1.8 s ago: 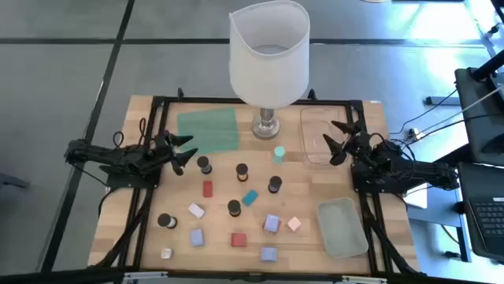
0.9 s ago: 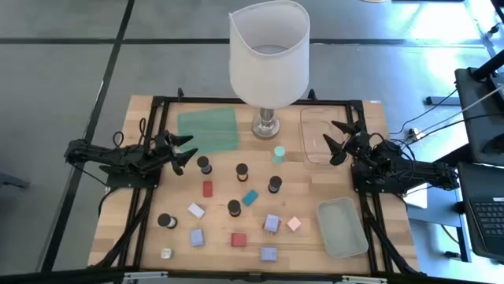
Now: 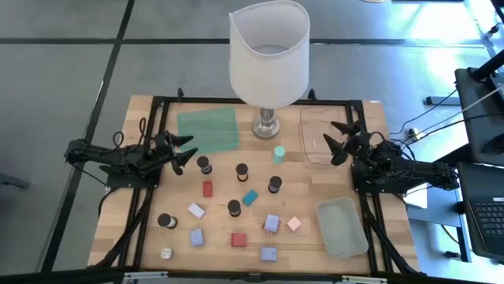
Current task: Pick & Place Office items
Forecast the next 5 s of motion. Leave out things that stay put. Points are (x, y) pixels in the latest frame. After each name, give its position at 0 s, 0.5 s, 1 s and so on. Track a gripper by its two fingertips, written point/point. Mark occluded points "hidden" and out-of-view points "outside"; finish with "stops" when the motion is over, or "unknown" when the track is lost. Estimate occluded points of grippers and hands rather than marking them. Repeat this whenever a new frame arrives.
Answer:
robot's left gripper: (194, 138)/(198, 149) (191, 134)/(195, 141) (186, 128)/(192, 135) (180, 124)/(188, 129) (179, 122)/(186, 127) (173, 116)/(181, 120) stops
robot's right gripper: (324, 134)/(331, 122) (328, 130)/(327, 126) (327, 133)/(325, 130) (341, 123)/(339, 117) (350, 112)/(352, 106) (317, 119)/(325, 107) (287, 141)/(293, 127) (279, 149)/(285, 136) (272, 151)/(279, 141) (271, 160)/(277, 145) (275, 159)/(281, 141)

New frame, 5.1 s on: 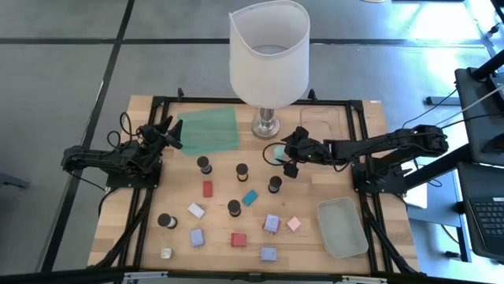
robot's right gripper: (275, 159)/(281, 141) (273, 157)/(281, 142) (274, 155)/(280, 144) (273, 150)/(278, 142) (294, 127)/(301, 121) (325, 121)/(334, 118) (315, 119)/(324, 115) (306, 119)/(314, 115) (305, 121)/(313, 119) (305, 121)/(314, 118) (303, 118)/(317, 114)

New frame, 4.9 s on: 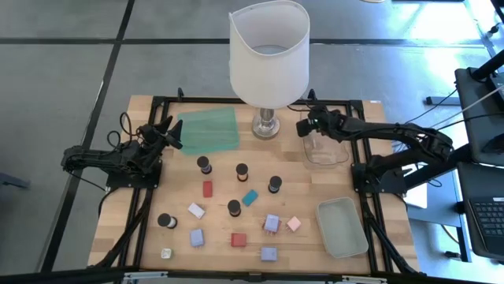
black-capped bottle with blue contents: (275, 185) (275, 185) (275, 185) (275, 185) (275, 185) (275, 185) (275, 184) (274, 183) (286, 153) hidden hidden
robot's right gripper: (303, 120)/(316, 116) (303, 119)/(317, 111) (297, 153)/(298, 136) (287, 174)/(283, 154) (278, 192)/(273, 173) (272, 190)/(269, 172) (273, 189)/(271, 175) (273, 188)/(272, 178) (283, 154)/(286, 143) (312, 128)/(319, 121) (330, 118)/(341, 114)

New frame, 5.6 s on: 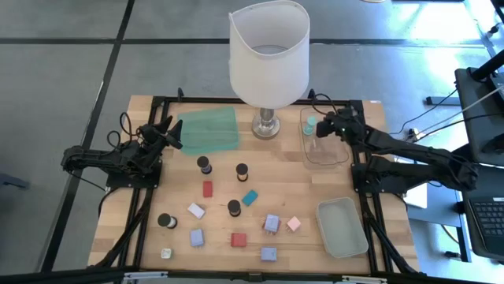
robot's right gripper: (324, 117)/(334, 116) (321, 120)/(330, 118) (317, 121)/(327, 118) (312, 117)/(329, 111) (306, 120)/(319, 110) (293, 146)/(298, 131) (298, 182)/(290, 162) (304, 218)/(289, 201) (297, 224)/(287, 206) (297, 230)/(286, 213) (296, 232)/(286, 214)

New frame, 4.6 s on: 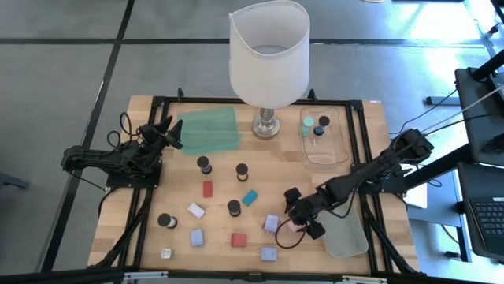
robot's right gripper: (296, 232)/(286, 214) (295, 231)/(287, 213) (297, 230)/(290, 215) (297, 229)/(291, 215) (292, 227)/(287, 216) (301, 213)/(301, 204) (329, 216)/(332, 207) (333, 217)/(338, 208) (326, 218)/(332, 210) (324, 221)/(332, 209) (323, 212)/(334, 202)

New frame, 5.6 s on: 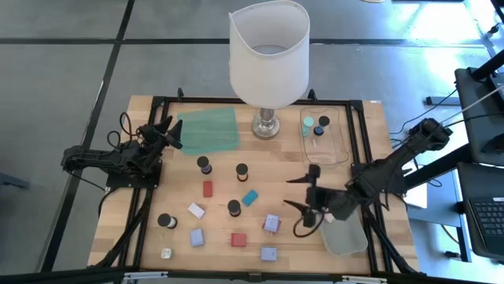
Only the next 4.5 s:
robot's right gripper: (284, 200)/(286, 182) (278, 198)/(276, 181) (285, 216)/(276, 202) (285, 211)/(276, 197) (292, 222)/(277, 206) (283, 231)/(265, 216) (280, 231)/(262, 218) (279, 231)/(262, 218) (276, 228)/(264, 218) (275, 228)/(265, 219)

